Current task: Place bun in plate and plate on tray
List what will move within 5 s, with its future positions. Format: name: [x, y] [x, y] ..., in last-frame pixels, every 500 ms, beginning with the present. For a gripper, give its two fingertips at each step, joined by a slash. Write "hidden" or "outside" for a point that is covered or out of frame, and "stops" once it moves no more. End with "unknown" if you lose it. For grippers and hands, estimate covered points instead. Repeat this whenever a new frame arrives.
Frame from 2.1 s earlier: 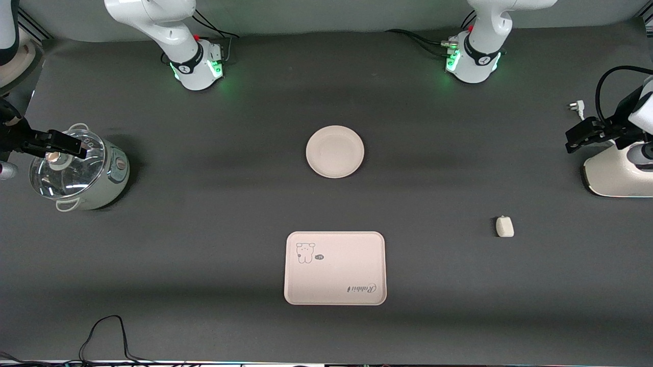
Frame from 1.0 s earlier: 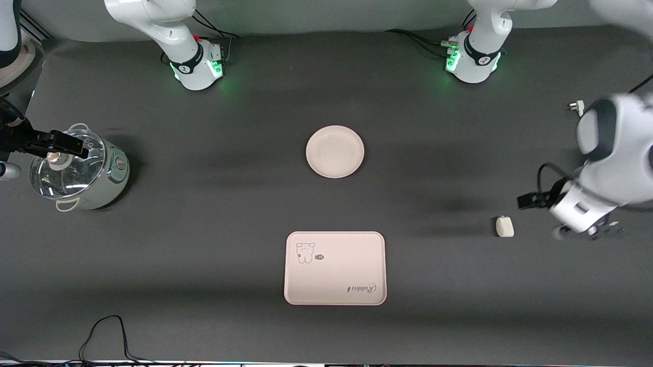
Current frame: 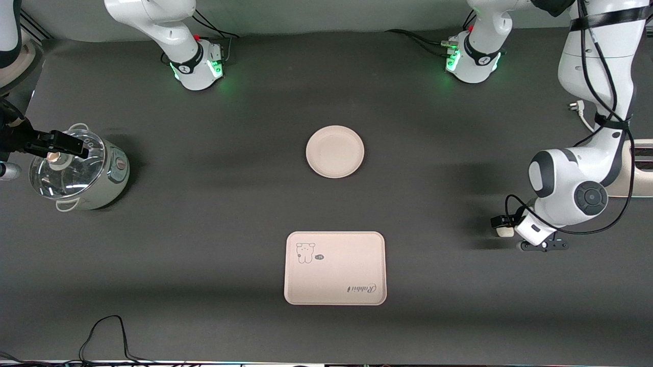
white bun: [504, 226] [505, 226] [502, 211] [473, 167] [399, 140] hidden hidden hidden hidden hidden [335, 155]
robot's left gripper: [496, 225]/[522, 224] [500, 227]/[506, 226] [503, 218]/[510, 217] [473, 162]/[481, 161] [376, 138]/[384, 137] [329, 148]/[336, 147] [329, 156]/[338, 154] [323, 156]/[344, 152] [321, 158]/[346, 153] [341, 168]/[369, 161] [411, 177]/[444, 166]
robot's right gripper: [48, 154]/[86, 155] [48, 154]/[86, 155] [48, 154]/[86, 155] [49, 154]/[86, 155] [49, 154]/[86, 155] [49, 154]/[87, 155] [49, 154]/[87, 155] [49, 154]/[87, 155] [49, 154]/[87, 155] [55, 154]/[92, 154] [89, 150]/[126, 149]

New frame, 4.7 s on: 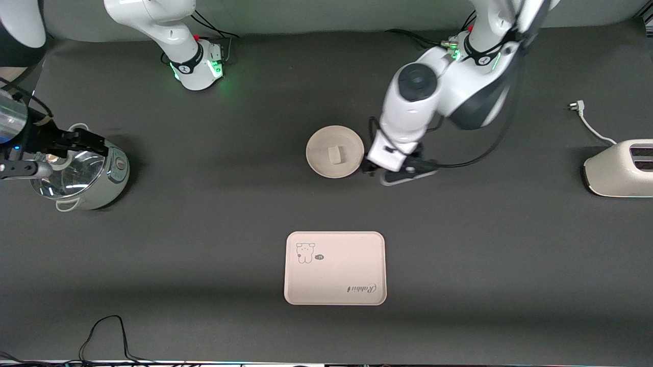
robot's left gripper: [371, 173]/[401, 165] [468, 179]/[503, 167] [552, 171]/[590, 160] [561, 165]/[601, 157] [570, 160]/[613, 157] [571, 162]/[615, 159] [571, 162]/[616, 159] stops
robot's right gripper: [68, 154]/[105, 153] [134, 137]/[171, 135] [231, 102]/[268, 100] [274, 85]/[309, 80] [280, 109]/[313, 105] [285, 132]/[313, 128] [293, 148]/[318, 146] [294, 159]/[318, 157] [296, 157]/[319, 156] [296, 155]/[319, 154] [305, 156]/[312, 156]

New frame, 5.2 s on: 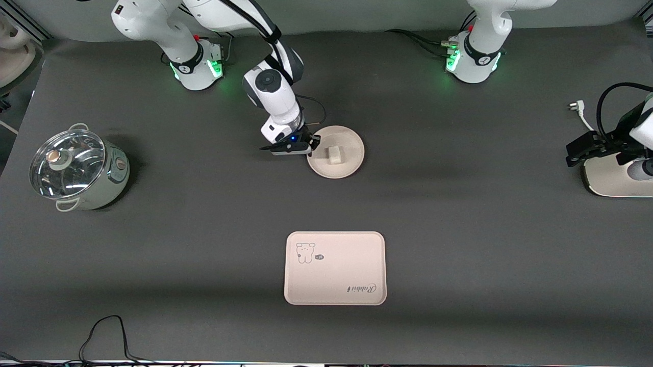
white bun: [335, 155] [335, 156] [335, 157] [335, 150] [336, 159] [336, 208] [337, 249] [336, 266] [335, 272] stops
round cream plate: [335, 152] [335, 153] [336, 154] [336, 146] [337, 155] [338, 203] [339, 244] [338, 263] stops
robot's right gripper: [307, 155]/[310, 155] [309, 154]/[310, 154] [306, 154]/[307, 154] [304, 142]/[305, 142] [302, 155]/[304, 154] [307, 206]/[308, 206] [305, 248]/[306, 248] [304, 261]/[305, 261] [305, 264]/[307, 264] [301, 265]/[314, 266] [275, 249]/[303, 252]

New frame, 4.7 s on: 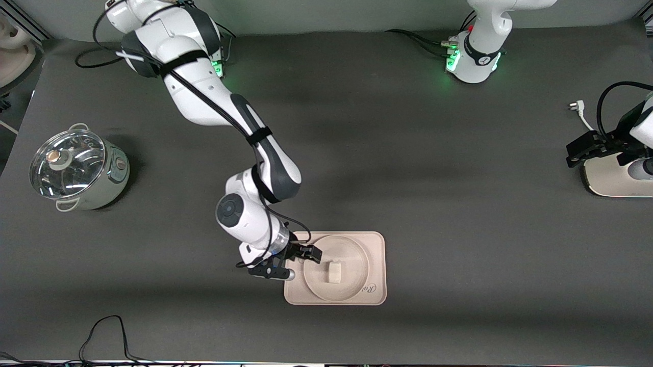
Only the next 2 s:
robot's right gripper: [295, 259]/[317, 261] [230, 231]/[260, 235] [115, 172]/[149, 174] [65, 157]/[102, 158] [53, 157]/[90, 157]

